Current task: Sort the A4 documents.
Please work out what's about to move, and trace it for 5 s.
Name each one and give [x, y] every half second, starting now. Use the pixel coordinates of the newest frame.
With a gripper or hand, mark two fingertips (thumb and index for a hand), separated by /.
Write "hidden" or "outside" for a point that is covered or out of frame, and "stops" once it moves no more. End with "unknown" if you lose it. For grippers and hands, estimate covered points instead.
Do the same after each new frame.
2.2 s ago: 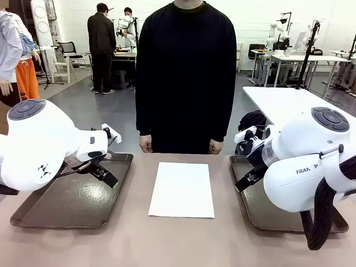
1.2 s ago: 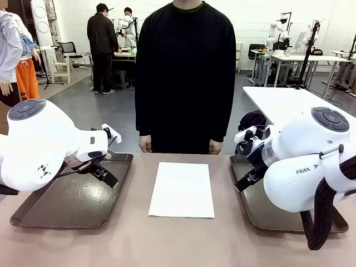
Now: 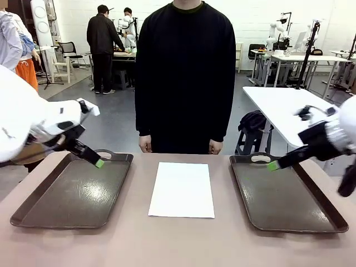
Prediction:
white A4 sheet: [182, 189] [182, 189] [182, 189] [182, 189] [182, 189] [182, 189] [182, 189] [182, 188] [182, 187] [183, 186] [178, 181]
hand on the left: [150, 150]/[147, 152] [149, 150]/[147, 152] [149, 150]/[147, 152] [149, 150]/[147, 152] [149, 150]/[146, 152] [161, 141]/[159, 146] [172, 164]/[157, 167] [170, 165]/[157, 166] [164, 165]/[153, 167] [160, 164]/[150, 169] [162, 155]/[155, 160]
hand on the right: [210, 152]/[213, 154] [210, 152]/[213, 154] [210, 152]/[212, 154] [209, 152]/[212, 154] [208, 152]/[211, 154] [206, 139]/[206, 144] [198, 151]/[203, 163] [198, 152]/[202, 163] [197, 152]/[201, 163] [198, 151]/[200, 163] [198, 149]/[198, 157]
robot's left gripper: [102, 165]/[84, 154] [73, 156]/[65, 149] [63, 155]/[56, 149] [65, 157]/[59, 150] stops
robot's right gripper: [280, 162]/[266, 169] [297, 154]/[288, 158] [303, 148]/[296, 153] [300, 152]/[293, 158] stops

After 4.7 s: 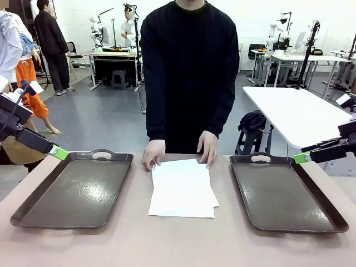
white A4 sheet: [183, 185] [175, 178] [176, 168] [178, 154] [177, 135] [175, 136] [175, 137] [176, 135] [176, 132] [176, 131] [180, 130]
hand on the left: [159, 164]/[150, 170] [164, 149]/[158, 154] [161, 144]/[158, 148] [158, 139]/[156, 142] [156, 127]/[154, 130] [156, 127]/[153, 129] [155, 128]/[151, 131] [136, 139]/[127, 146] [116, 144]/[104, 155] [103, 145]/[89, 158] [103, 143]/[89, 156]
hand on the right: [198, 151]/[200, 162] [198, 148]/[196, 154] [197, 146]/[197, 149] [196, 141]/[200, 143] [194, 131]/[200, 131] [194, 131]/[199, 131] [194, 130]/[200, 131] [196, 129]/[201, 130] [194, 128]/[200, 129] [194, 128]/[201, 129] [200, 126]/[206, 128]

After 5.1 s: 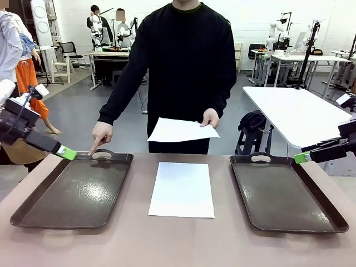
white A4 sheet: [181, 130] [179, 130] [177, 128] [175, 128] [175, 128] [176, 129] [177, 130] [177, 129] [176, 129] [172, 133] [167, 138]
hand on the right: [201, 126]/[207, 127] [199, 125]/[206, 126] [197, 124]/[204, 125] [195, 124]/[203, 125] [195, 124]/[203, 125] [196, 124]/[203, 126] [196, 125]/[204, 126] [197, 125]/[204, 126] [196, 124]/[204, 125] [201, 133]/[207, 135] [205, 143]/[210, 144]
robot's left gripper: [74, 158]/[67, 155] [110, 144]/[104, 153] [126, 128]/[122, 143] [146, 120]/[143, 138] [155, 122]/[152, 141] [160, 121]/[158, 142] [163, 125]/[162, 137] [163, 131]/[162, 133] stops

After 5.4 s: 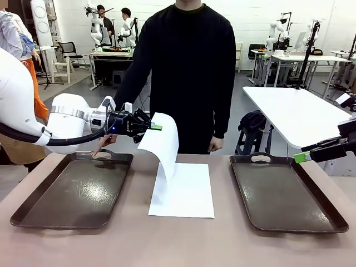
white A4 sheet: [164, 141] [143, 140] [121, 140] [103, 144] [99, 167] [95, 185] [89, 186] [83, 186] [79, 186] [76, 186] [72, 186]
robot's left gripper: [162, 130]/[162, 131] [161, 129]/[161, 129] [127, 121]/[127, 121] [102, 128]/[102, 128] [100, 149]/[100, 150] [87, 170]/[87, 170] [69, 172]/[69, 172] [71, 175]/[71, 175] [72, 174]/[69, 176] [74, 171]/[63, 178] [71, 168]/[53, 176]

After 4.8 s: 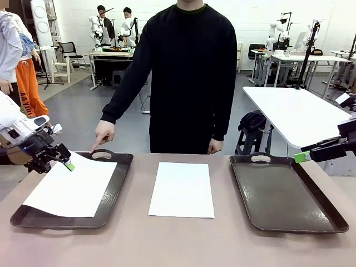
hand on the left: [105, 140]/[90, 153] [119, 138]/[108, 148] [141, 136]/[137, 141] [146, 142]/[142, 146] [148, 145]/[145, 147] [150, 145]/[147, 148] [151, 146]/[147, 148] [151, 146]/[147, 149] [151, 145]/[148, 148] [152, 146]/[148, 149] [156, 150]/[151, 153]
robot's left gripper: [73, 168]/[55, 177] [69, 169]/[49, 175] [66, 162]/[45, 165] [66, 161]/[45, 164] [66, 161]/[45, 164] [66, 161]/[45, 164] [78, 149]/[58, 149] [99, 126]/[84, 122] [77, 135]/[68, 131] [72, 125]/[64, 119] [71, 128]/[63, 122]

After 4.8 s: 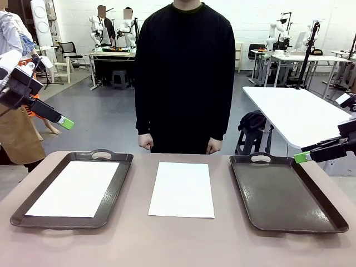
white A4 sheet: [182, 189] [182, 189] [182, 189] [181, 189] [179, 176] [171, 148] [172, 144] [167, 137] [167, 139] [167, 141] [164, 142]
hand on the left: [152, 146]/[149, 149] [162, 155]/[155, 159] [171, 167]/[155, 169] [167, 167]/[155, 167] [156, 154]/[154, 156] [152, 136]/[147, 139] [151, 132]/[146, 135] [151, 127]/[146, 131] [154, 129]/[149, 132] [151, 129]/[146, 132] [146, 131]/[141, 132]
hand on the right: [207, 152]/[210, 154] [200, 142]/[203, 144] [196, 154]/[201, 162] [194, 155]/[201, 166] [195, 149]/[204, 161] [190, 134]/[194, 136] [189, 130]/[194, 131] [190, 127]/[194, 129] [191, 126]/[195, 128] [202, 132]/[209, 135] [253, 151]/[270, 158]

